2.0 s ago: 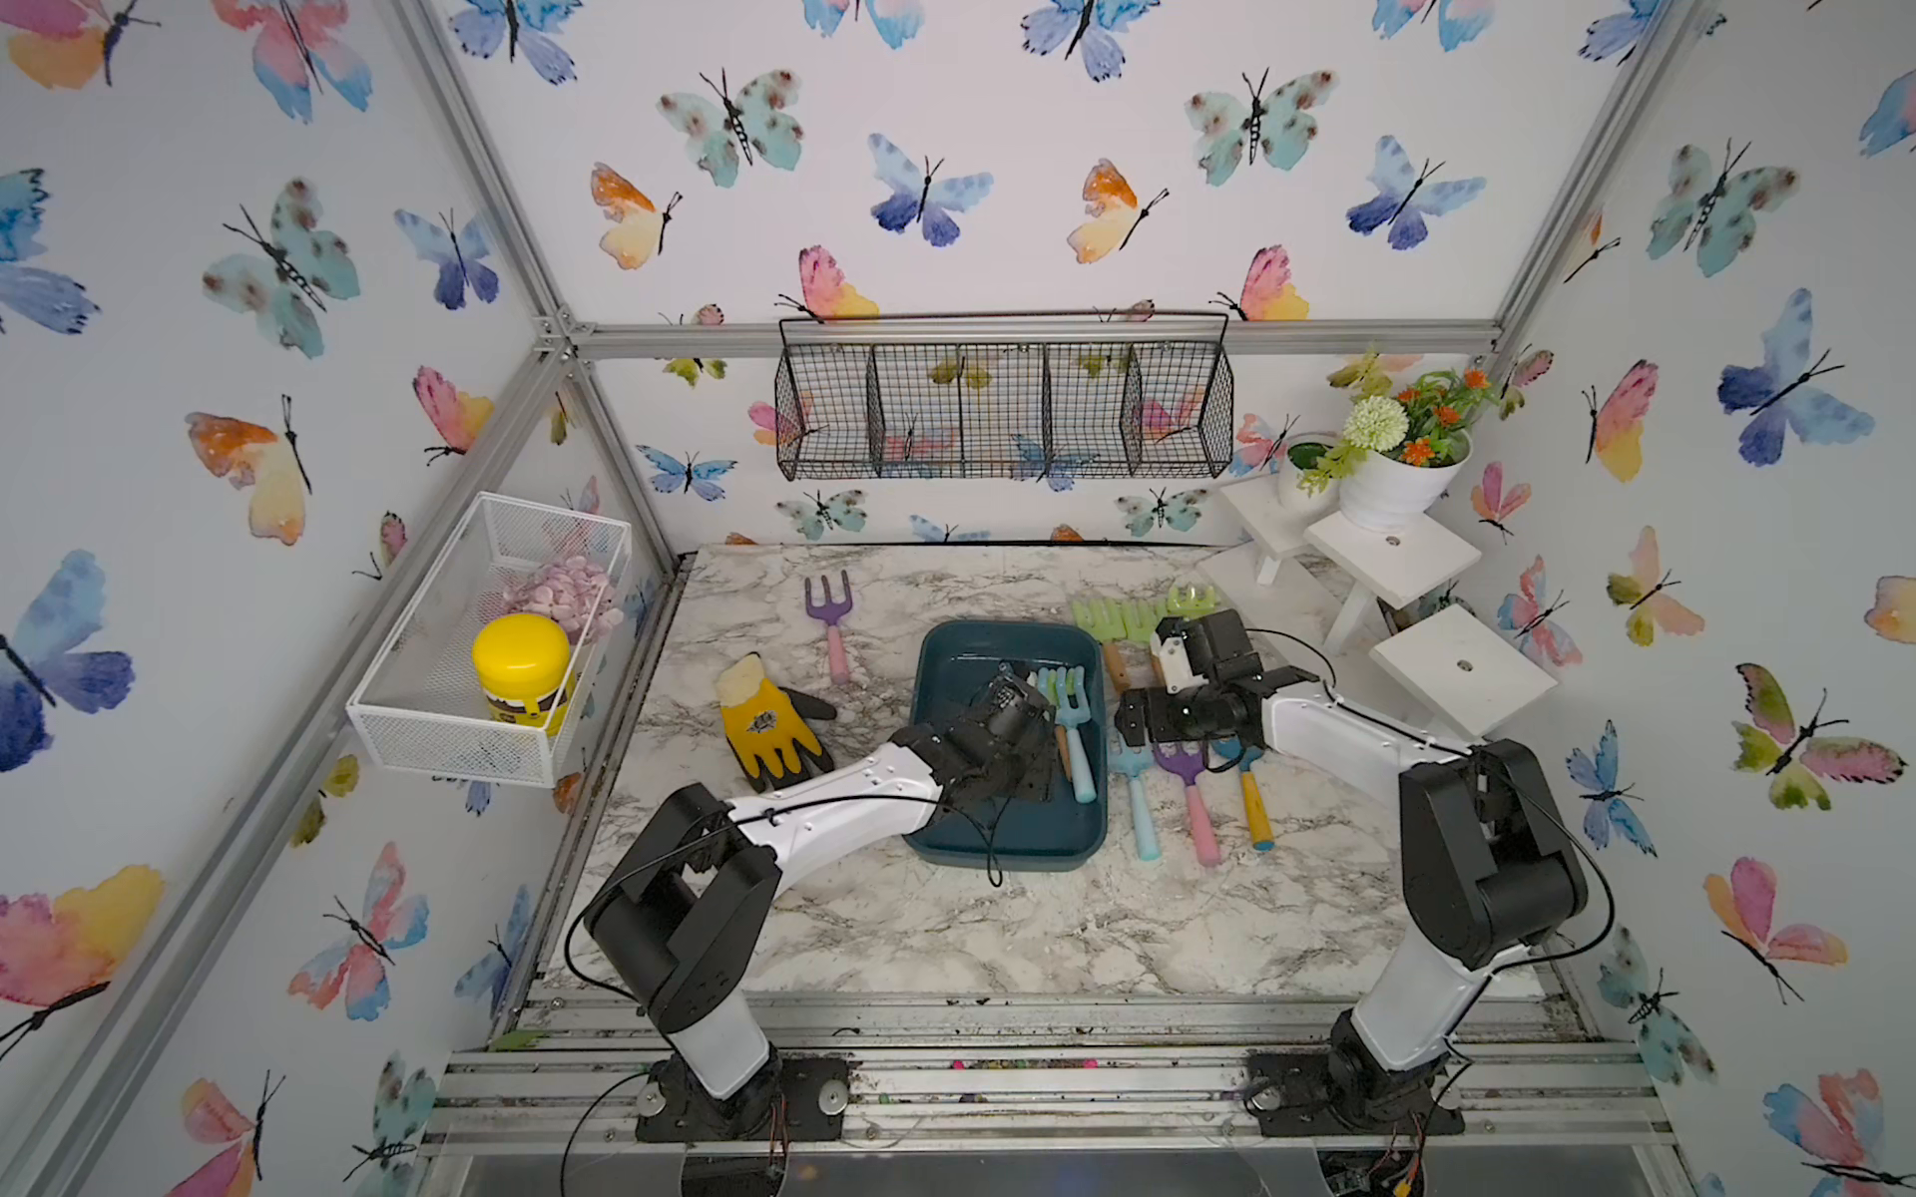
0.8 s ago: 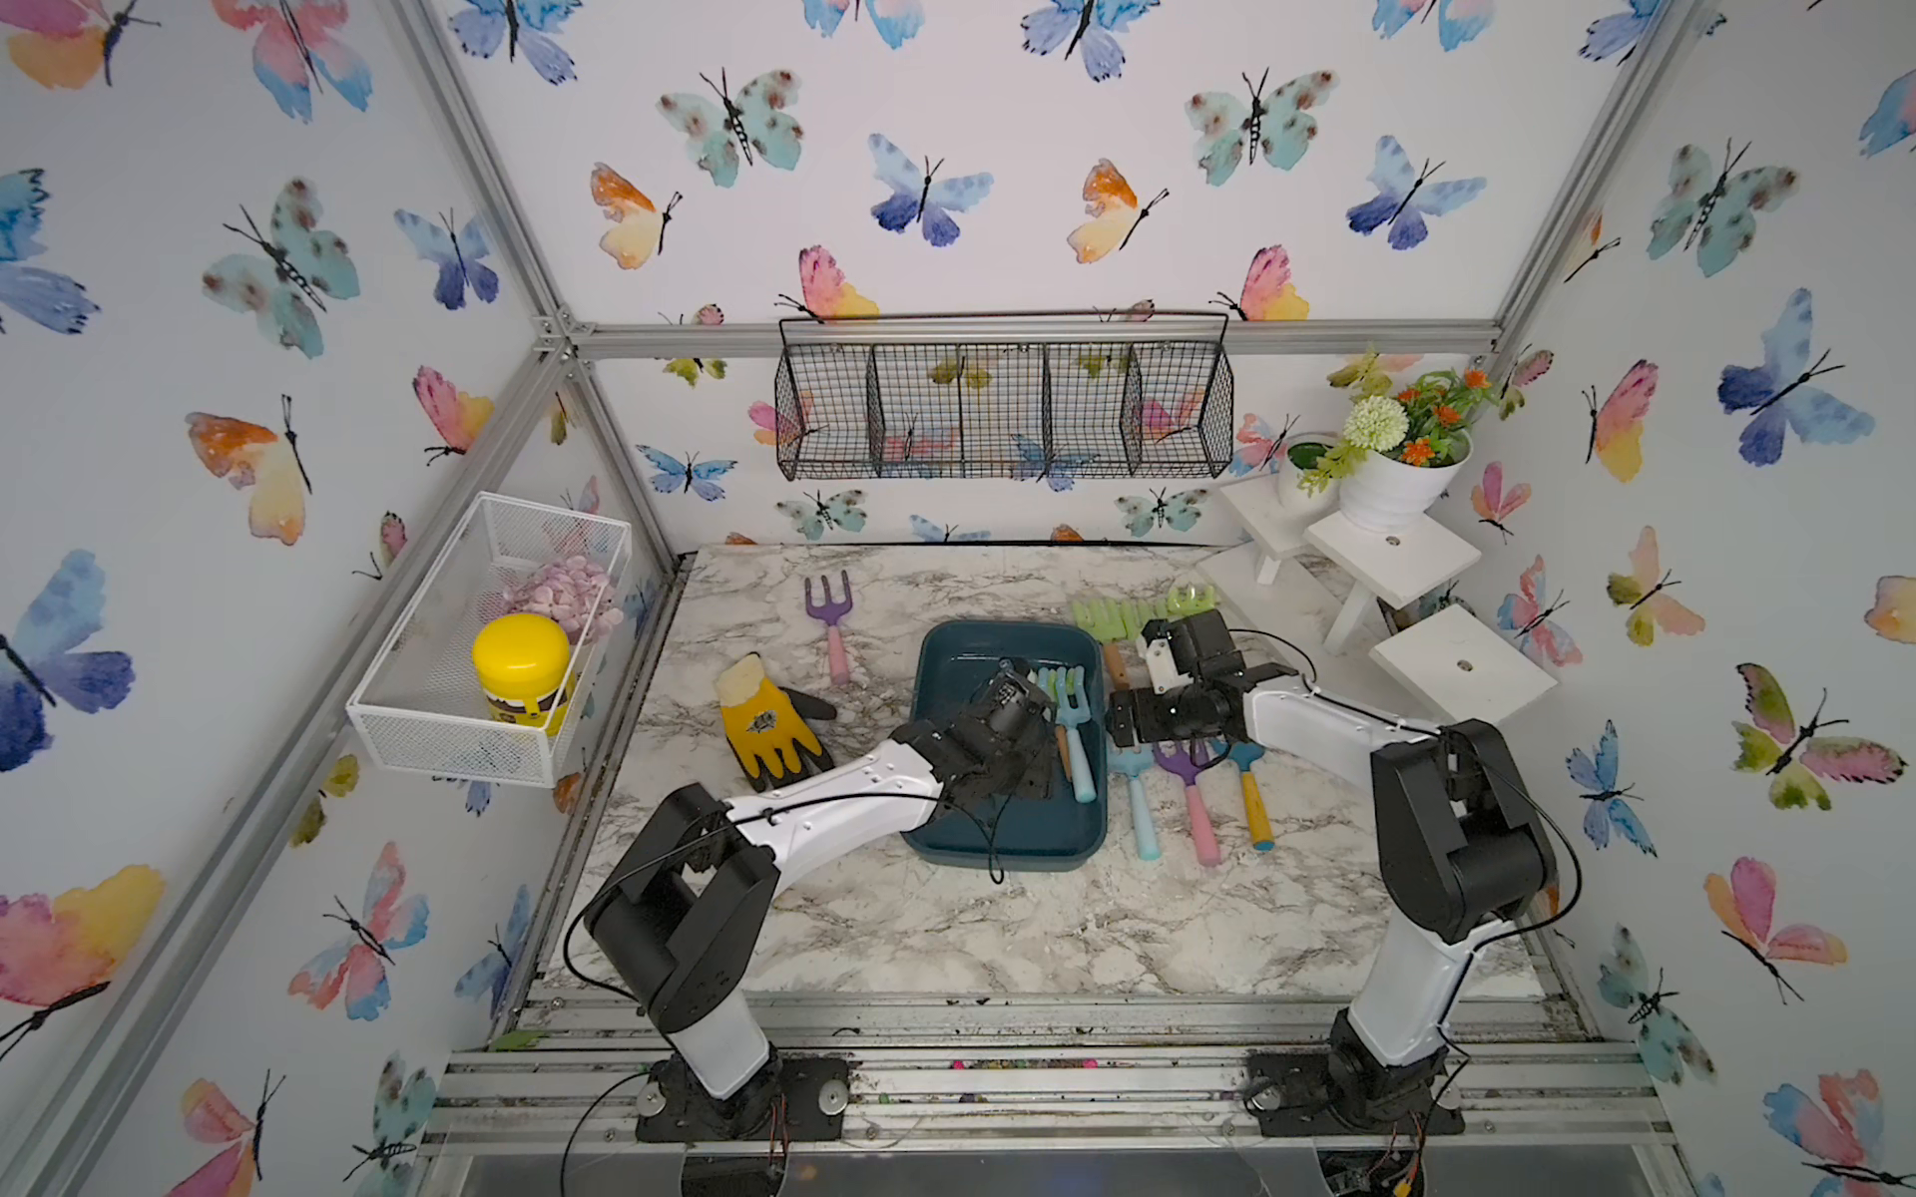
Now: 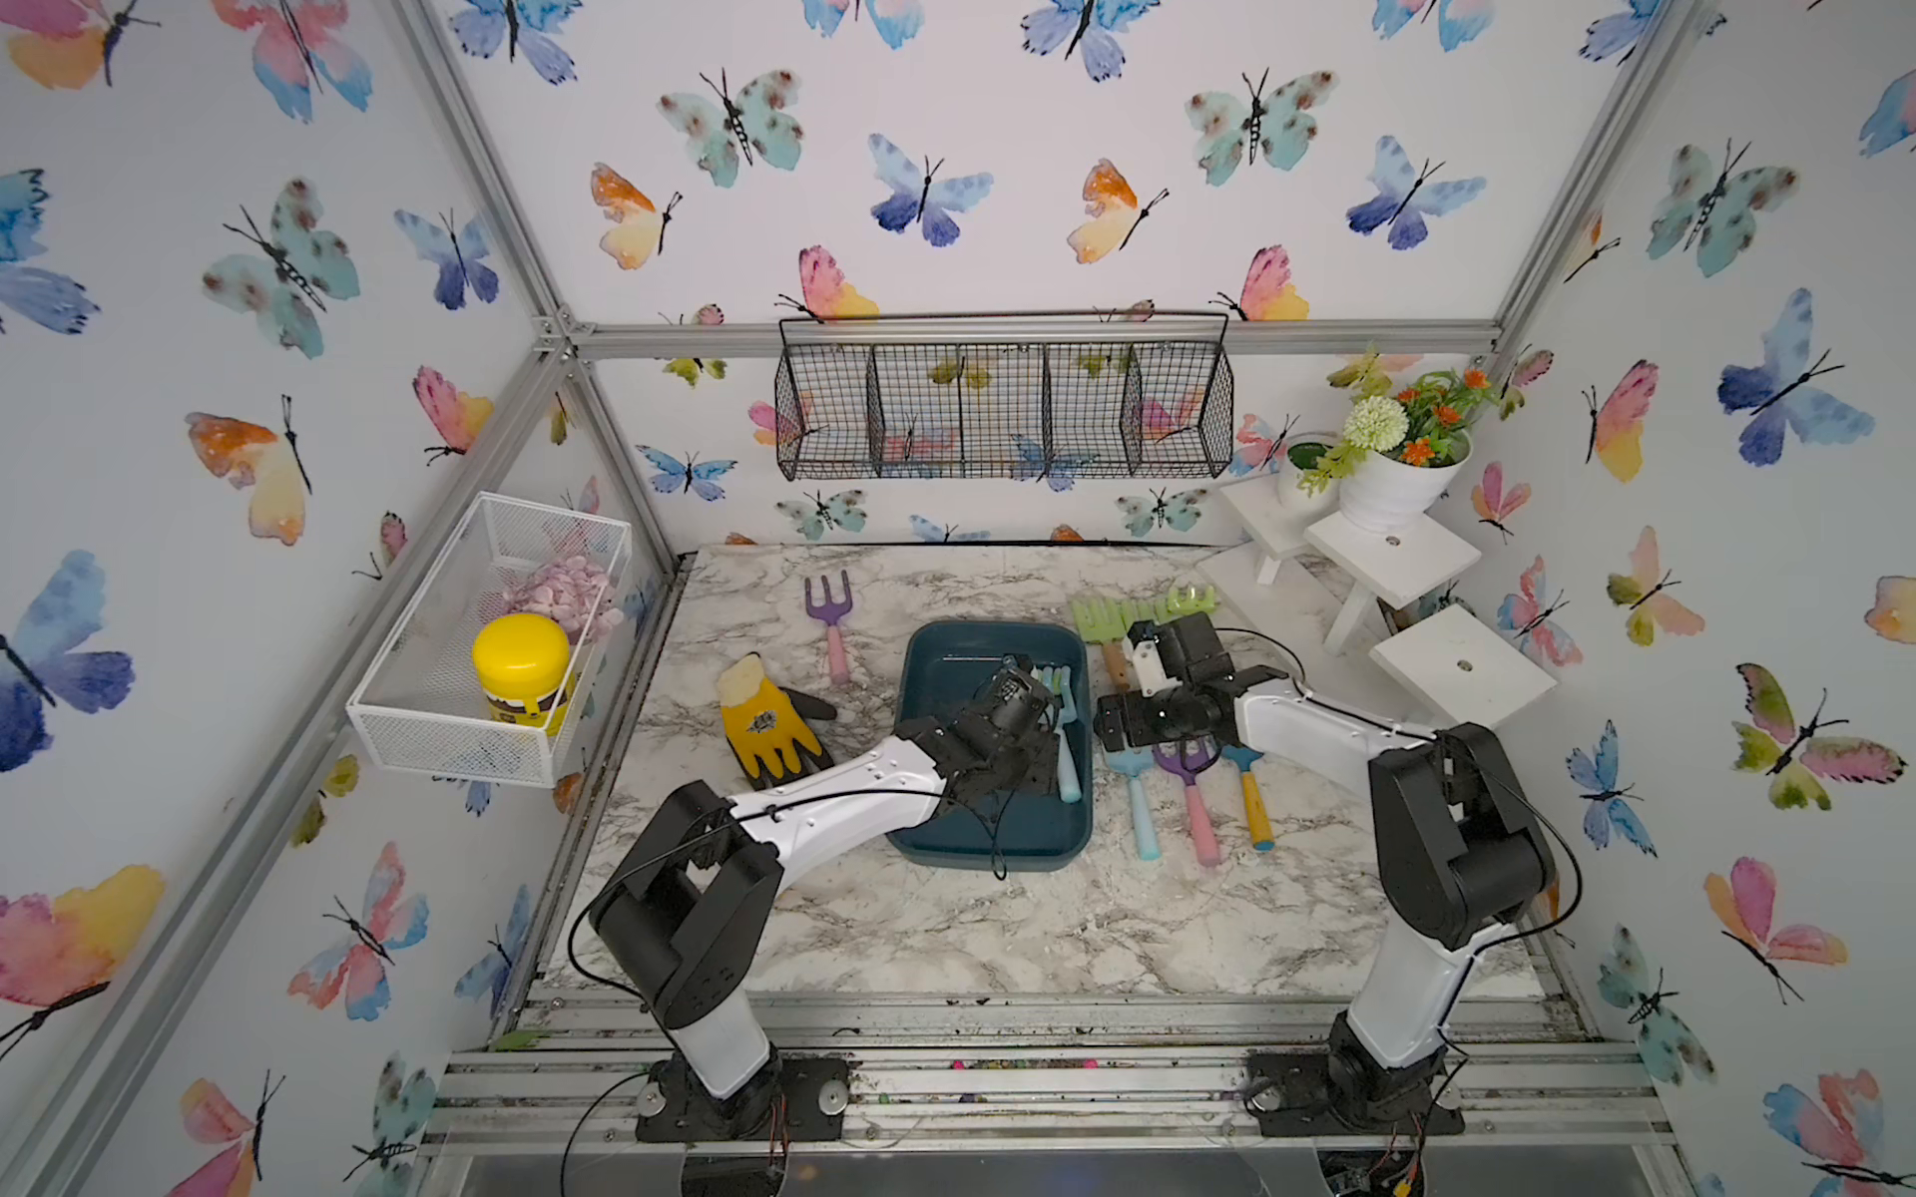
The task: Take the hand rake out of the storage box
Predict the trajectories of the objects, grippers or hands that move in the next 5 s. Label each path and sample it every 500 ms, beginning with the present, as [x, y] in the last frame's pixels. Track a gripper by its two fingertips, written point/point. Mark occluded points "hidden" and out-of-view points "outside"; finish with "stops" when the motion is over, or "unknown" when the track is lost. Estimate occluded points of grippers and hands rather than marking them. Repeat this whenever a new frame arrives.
light blue hand fork: [1057, 724] [1057, 724] [1057, 724] [1057, 724] [1054, 724] [1045, 724] [1034, 711] [1026, 713] [1024, 724] [1024, 727] [1018, 713]
right gripper: [1096, 709]/[1099, 745] [1144, 709]/[1153, 751] [1161, 760]/[1174, 805] [1159, 769]/[1174, 817] stops

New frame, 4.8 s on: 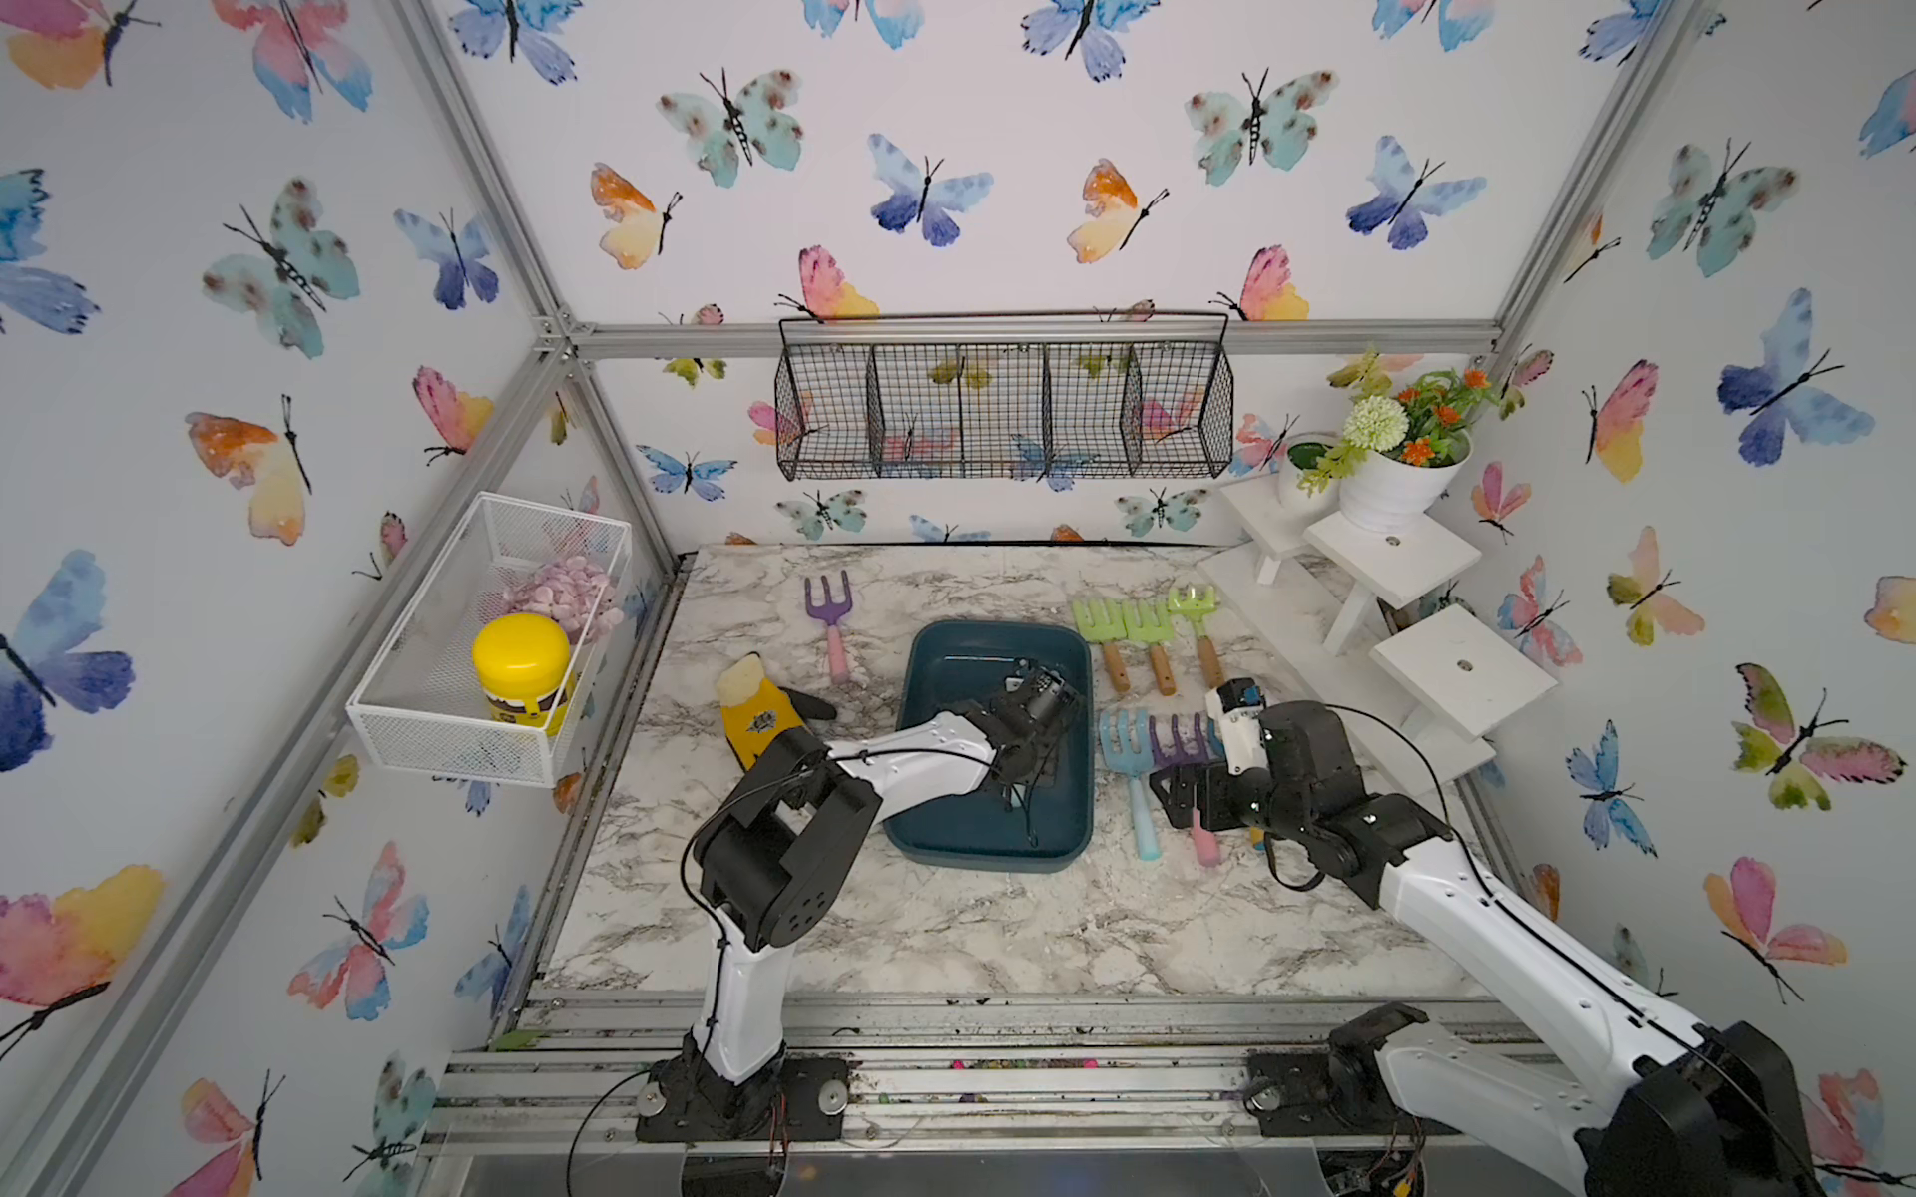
light blue hand fork: [1024, 727] [1010, 691] [975, 650] [895, 605] stops
left gripper: [1015, 745]/[1033, 751] [998, 711]/[1016, 717] [962, 673]/[980, 679] [886, 632]/[904, 637] [870, 624]/[888, 627] [876, 628]/[894, 631] [872, 628]/[897, 631] [866, 629]/[897, 633] [872, 641]/[910, 649] [958, 701]/[994, 715] [1006, 734]/[1041, 749]

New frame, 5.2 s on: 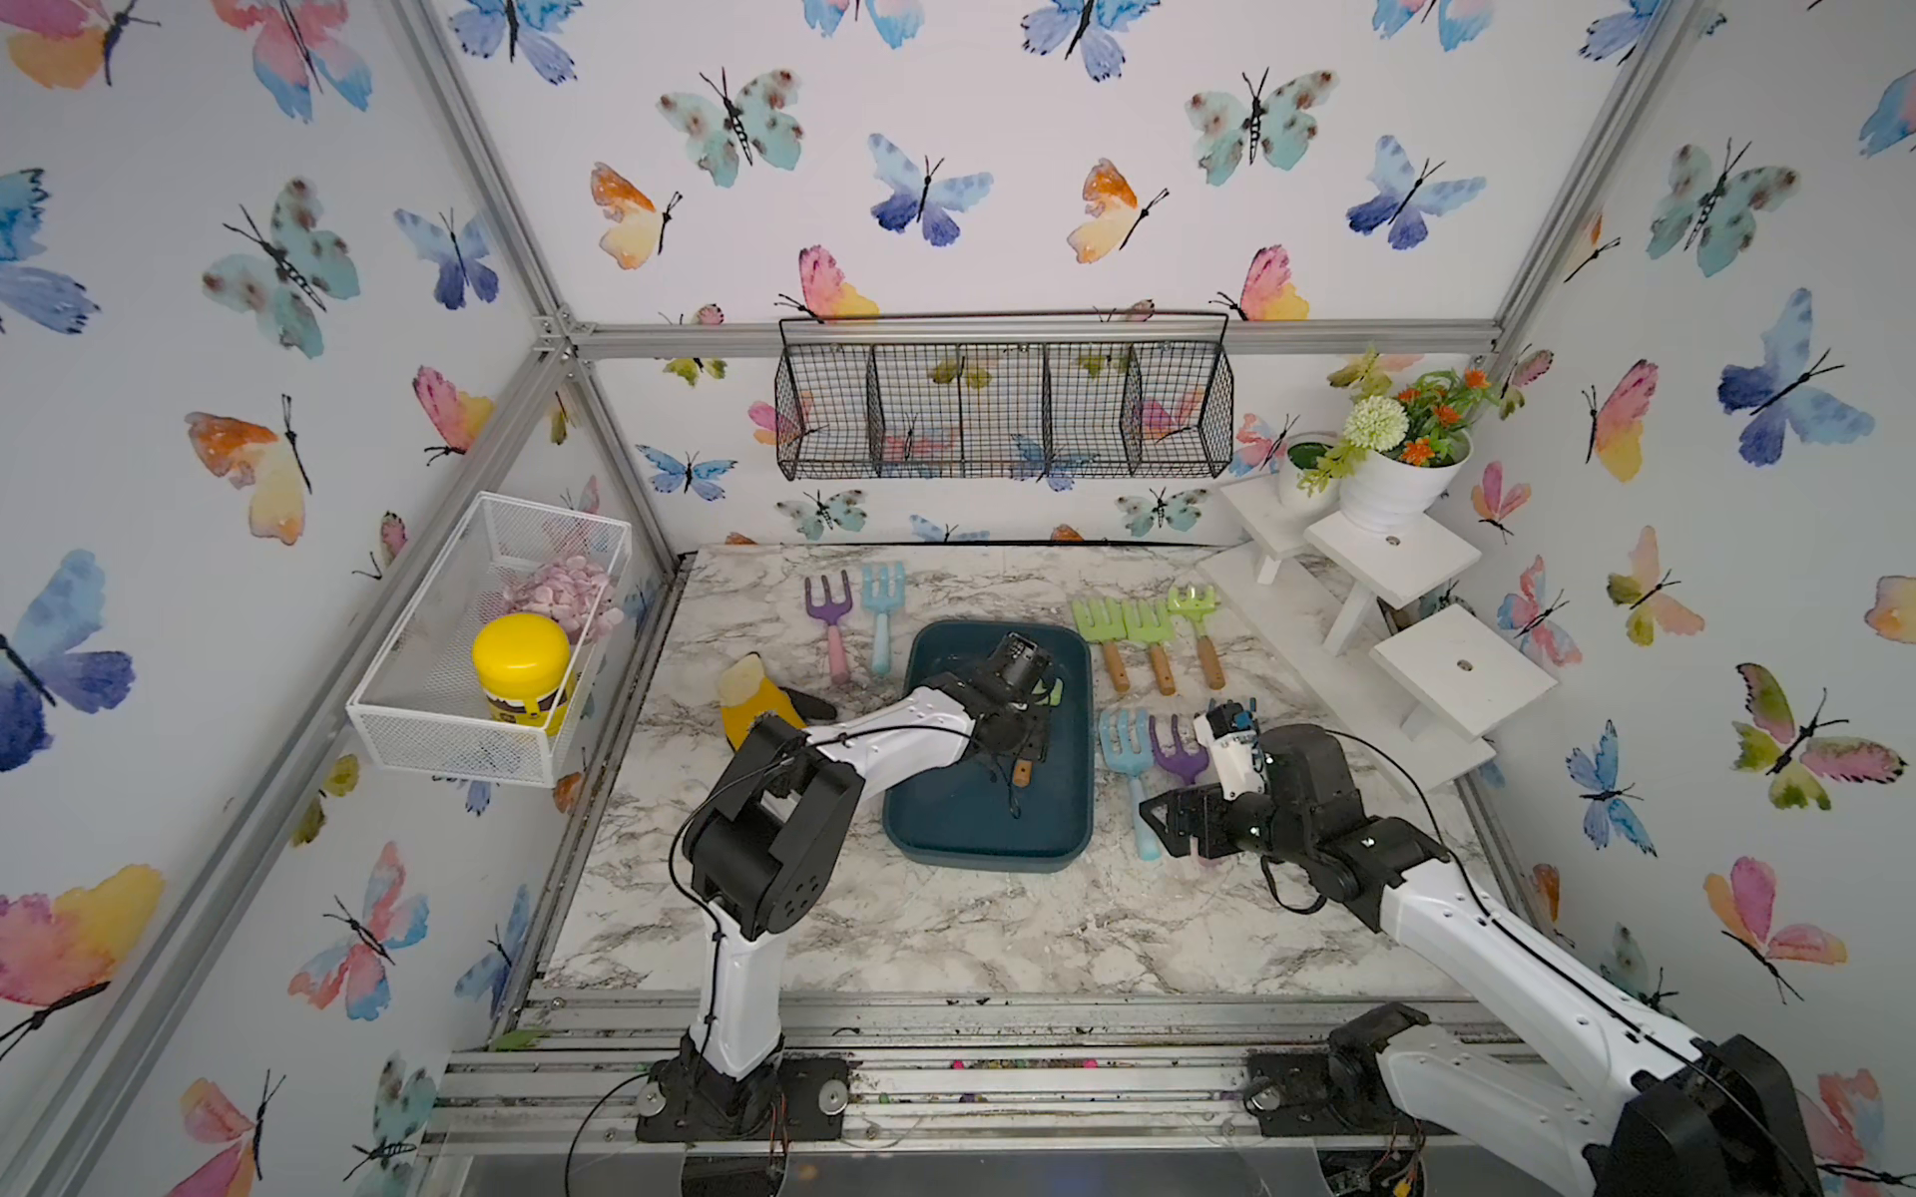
green rake with wooden handle: [1030, 724] [1029, 724] [1023, 721] [1012, 712] [981, 685] [895, 691] [844, 733] [841, 738] [844, 742] stops
left gripper: [1009, 736]/[1045, 751] [1012, 740]/[1041, 751] [1007, 740]/[1028, 749] [994, 735]/[1013, 744] [964, 714]/[981, 723] [883, 723]/[901, 730] [832, 763]/[850, 769] [832, 768]/[849, 774] stops
right gripper: [1138, 805]/[1165, 850] [1134, 806]/[1161, 850] [1129, 806]/[1157, 847] [1122, 800]/[1151, 840] [1098, 750]/[1122, 783] [1087, 712]/[1094, 745] [1075, 706]/[1084, 739] [1082, 709]/[1091, 741] [1092, 717]/[1101, 752] [1099, 743]/[1111, 777] [1091, 776]/[1113, 806]

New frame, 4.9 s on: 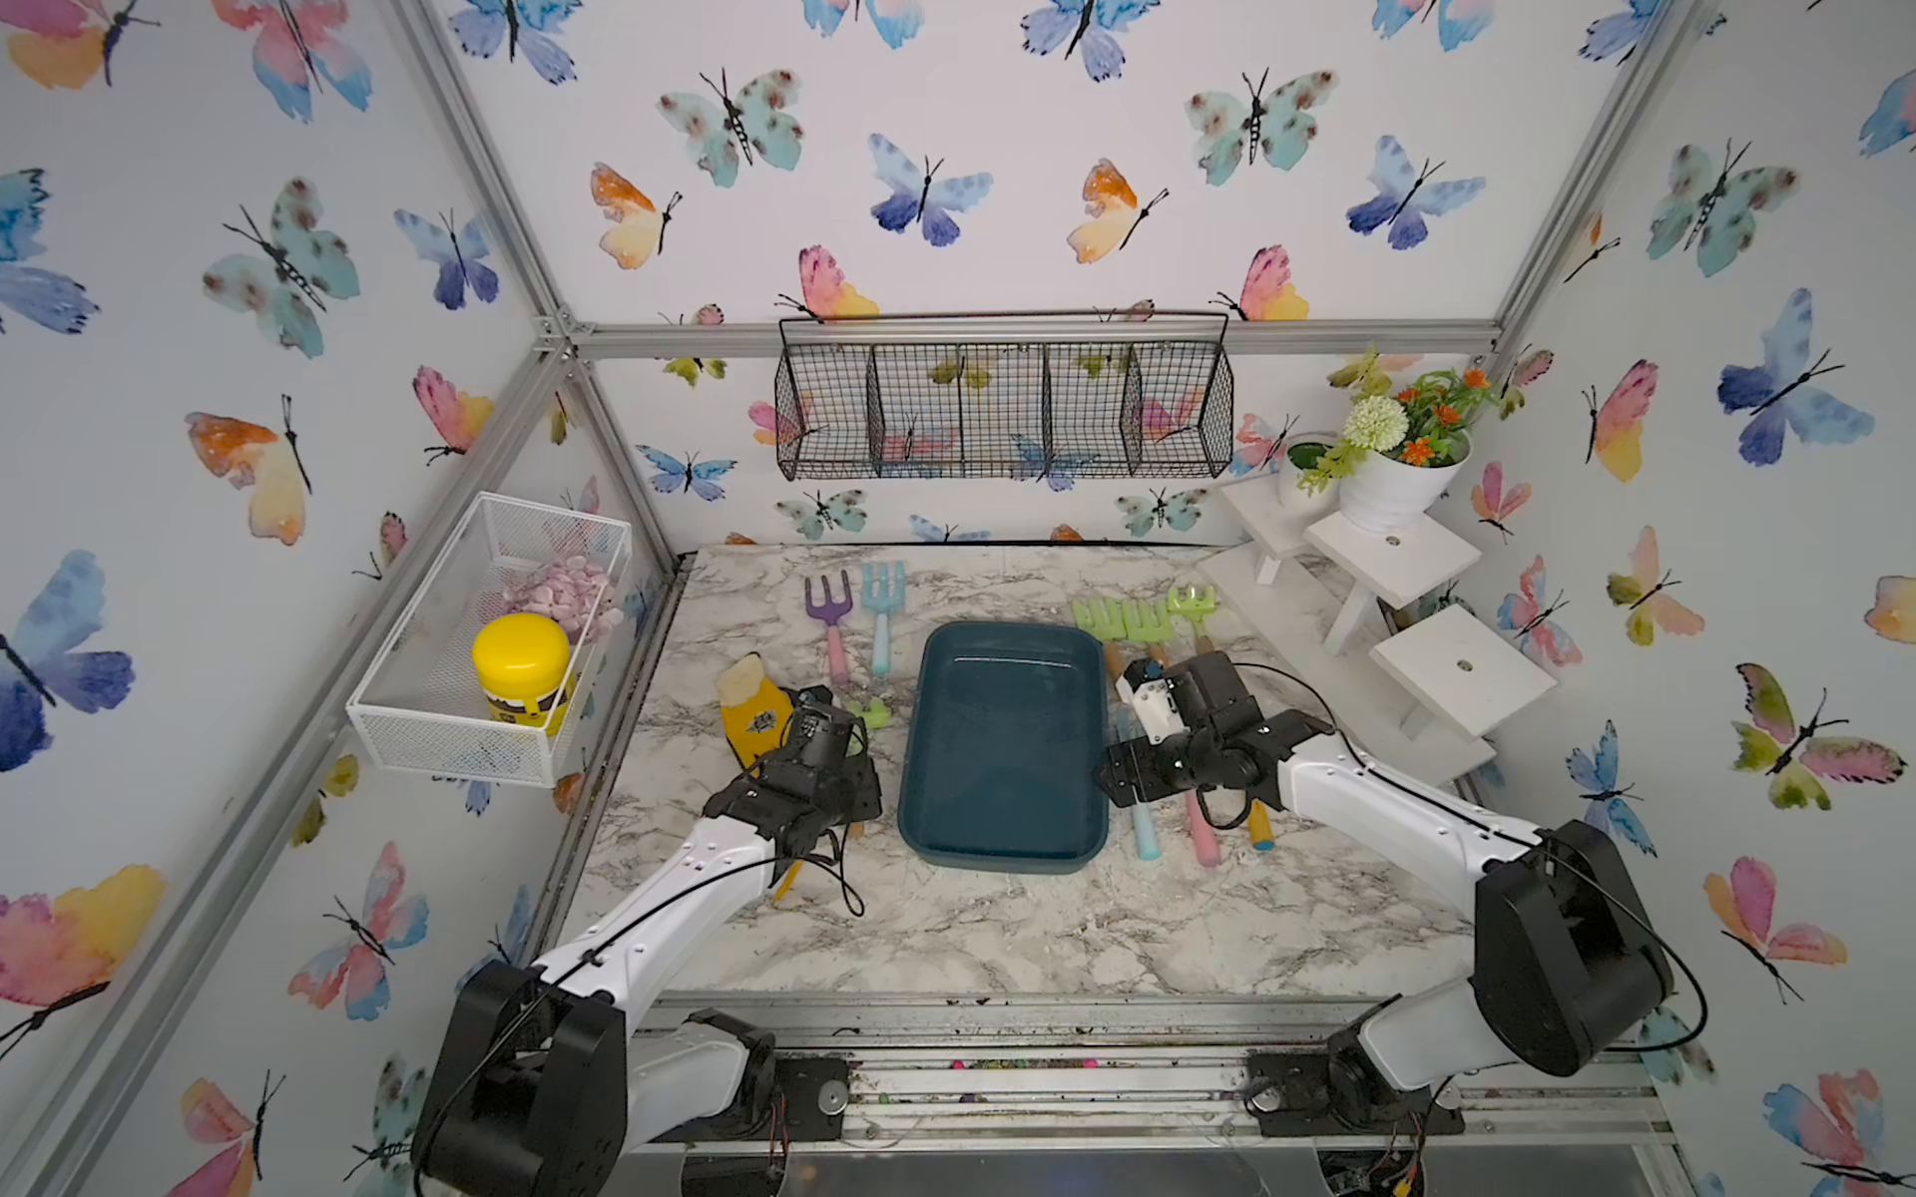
left gripper: [844, 775]/[862, 781] [844, 775]/[862, 781] [844, 775]/[862, 781] [847, 769]/[865, 775] [853, 763]/[871, 768] [861, 759]/[879, 762] [867, 757]/[885, 760] [866, 755]/[885, 758] [861, 749]/[884, 752] stops
right gripper: [1093, 772]/[1114, 802] [1081, 799]/[1105, 829] [1099, 796]/[1114, 832] [1105, 796]/[1117, 832] [1116, 787]/[1132, 828] [1129, 781]/[1148, 827] [1133, 783]/[1156, 832] stops

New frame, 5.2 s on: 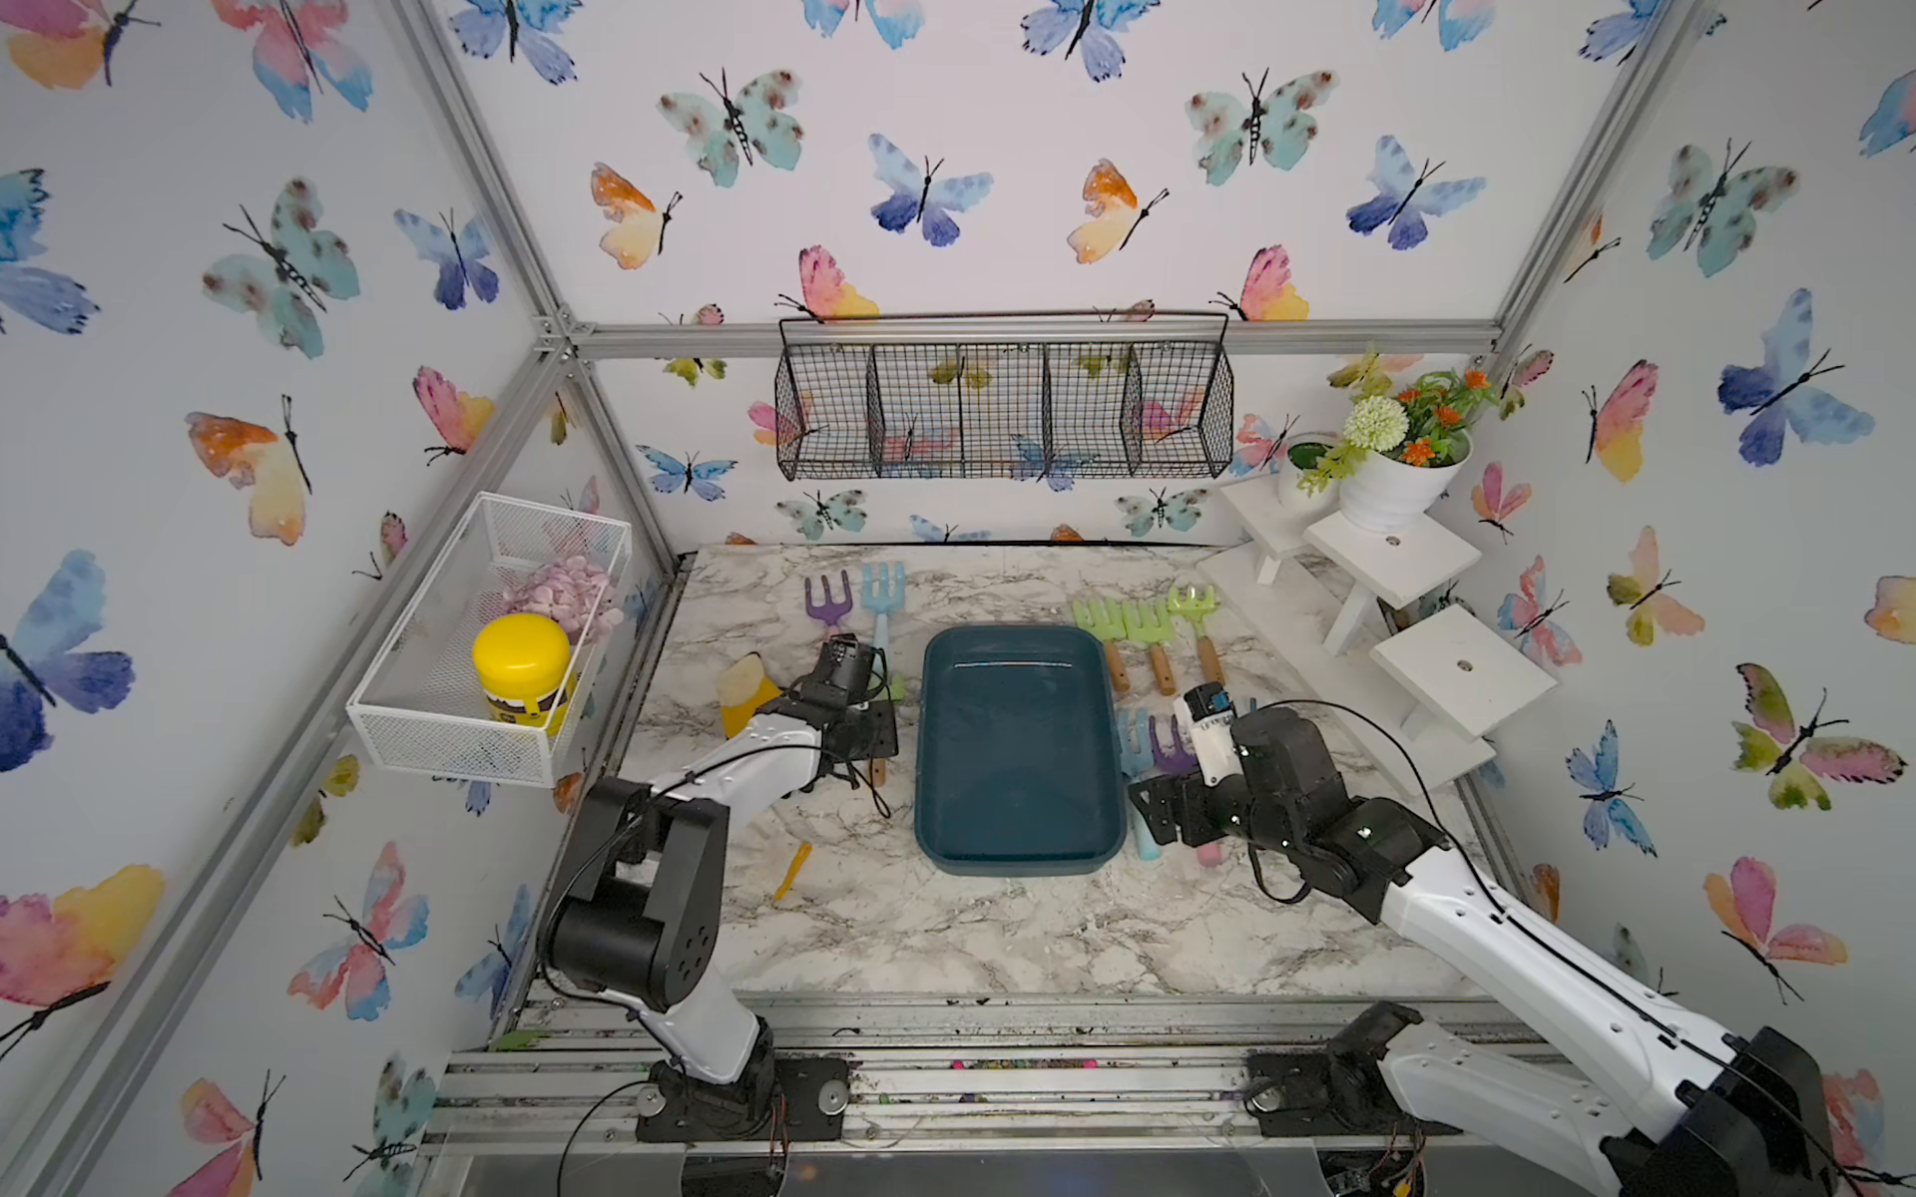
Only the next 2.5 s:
left gripper: [850, 736]/[889, 742] [823, 721]/[865, 730] [778, 760]/[829, 766] [742, 790]/[799, 790] [769, 772]/[826, 772] [769, 772]/[826, 772]
right gripper: [1129, 787]/[1156, 841] [1132, 784]/[1153, 838] [1153, 727]/[1159, 778] [1245, 730]/[1251, 775] [1248, 739]/[1257, 781] [1246, 746]/[1255, 790]

